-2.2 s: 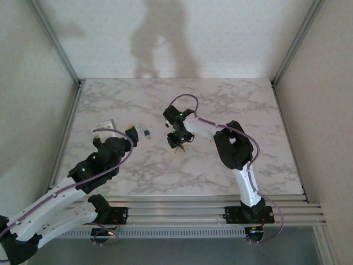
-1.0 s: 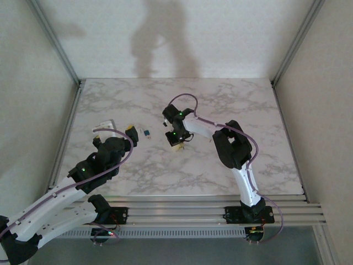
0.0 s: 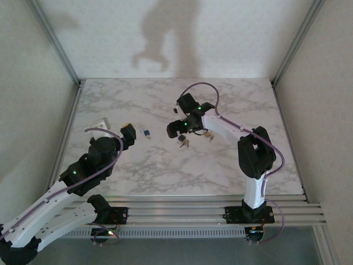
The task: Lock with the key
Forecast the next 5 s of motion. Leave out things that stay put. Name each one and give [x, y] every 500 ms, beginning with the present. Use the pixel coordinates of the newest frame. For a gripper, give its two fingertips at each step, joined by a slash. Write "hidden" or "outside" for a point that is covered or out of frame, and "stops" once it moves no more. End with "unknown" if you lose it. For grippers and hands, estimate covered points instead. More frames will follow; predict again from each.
keys on ring: [185, 144] [185, 144] [185, 144] [185, 144] [184, 144] [183, 145] [183, 145] [183, 145] [183, 145] [182, 147] [181, 150]
robot's left gripper: [107, 131]/[127, 124] [106, 134]/[124, 124] [103, 136]/[122, 126] [103, 136]/[121, 126] [103, 136]/[121, 126] [103, 136]/[122, 126] [103, 136]/[122, 126] [103, 136]/[122, 126] [103, 136]/[122, 126] [104, 136]/[123, 127] [109, 139]/[128, 130]
robot's right gripper: [172, 134]/[189, 129] [177, 138]/[189, 133] [177, 139]/[187, 134] [178, 141]/[187, 136] [179, 141]/[186, 136] [176, 144]/[183, 139] [175, 144]/[183, 139] [177, 143]/[183, 139] [178, 142]/[183, 140] [178, 143]/[182, 141] [176, 147]/[180, 146]

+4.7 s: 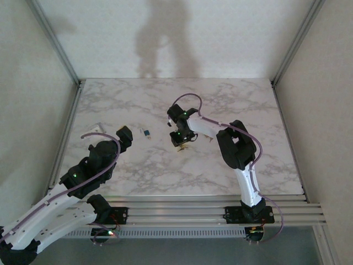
keys on ring: [182, 147] [181, 152] [181, 155] [180, 155] [179, 156] [176, 156] [175, 160] stops
robot's left gripper: [104, 137]/[123, 127] [112, 139]/[131, 130] [121, 139]/[139, 130] [128, 138]/[144, 129] [141, 141]/[155, 132] [150, 144]/[162, 136] [156, 145]/[165, 137] [159, 144]/[166, 138] [163, 144]/[169, 139] [165, 144]/[169, 141] [168, 143]/[170, 141]
robot's right gripper: [177, 145]/[181, 143] [176, 150]/[180, 148] [176, 153]/[180, 151] [175, 152]/[179, 150] [174, 153]/[178, 151] [170, 154]/[174, 152] [169, 156]/[173, 154] stops

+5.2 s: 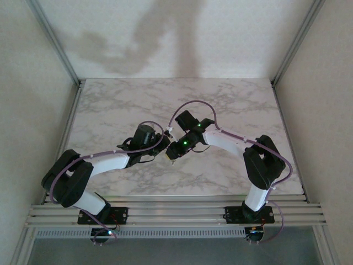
keys on ring: [173, 161] [174, 161] [175, 162] [174, 161] [174, 160] [174, 159] [175, 159] [172, 158] [170, 155] [171, 153] [172, 153]
robot's left gripper: [168, 142]/[169, 141] [169, 142]/[169, 141] [169, 142]/[169, 142] [170, 142]/[170, 142] [171, 144]/[173, 142] [172, 143]/[172, 143] [171, 141]/[171, 141] [168, 139]/[168, 139] [167, 140]/[167, 139] [170, 135]/[171, 134] [171, 135]/[171, 135]
robot's right gripper: [168, 157]/[171, 155] [168, 157]/[171, 156] [169, 158]/[172, 156] [169, 157]/[172, 155] [168, 155]/[171, 154] [169, 156]/[172, 154] [168, 155]/[172, 152] [168, 156]/[175, 150] [176, 143]/[189, 139] [178, 139]/[187, 139] [171, 147]/[180, 144]

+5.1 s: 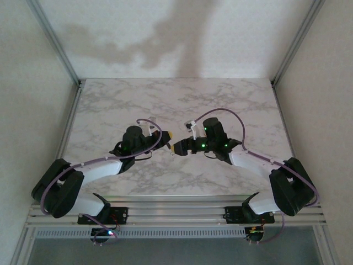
black padlock: [168, 145] [169, 145] [171, 145] [172, 146] [171, 146] [169, 147] [166, 151] [163, 156] stops
keys on ring: [172, 153] hidden hidden hidden [174, 156] [172, 158] [170, 161] [168, 165] stops
robot's left gripper: [171, 135]/[171, 134] [171, 136]/[172, 136] [174, 136]/[175, 136] [176, 137]/[177, 137] [176, 138]/[176, 137] [165, 131]/[171, 128] [162, 135]/[169, 131] [163, 137]/[166, 136] [166, 138]/[166, 139] [167, 142]/[167, 144] [162, 140]/[168, 140]
robot's right gripper: [172, 148]/[179, 145] [171, 151]/[178, 147] [169, 151]/[175, 148] [171, 150]/[174, 149] [172, 150]/[172, 150] [171, 150]/[171, 149] [166, 157]/[166, 157] stops

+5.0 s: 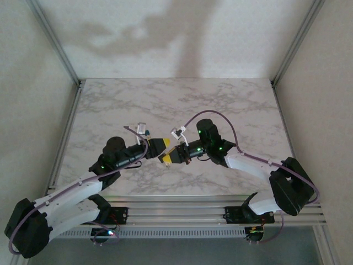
robot's left gripper: [162, 140]/[169, 140] [156, 143]/[166, 142] [153, 144]/[165, 142] [149, 142]/[160, 140] [156, 145]/[164, 144] [161, 145]/[166, 147] [162, 147]/[166, 150] [160, 148]/[165, 150] [159, 149]/[163, 150] stops

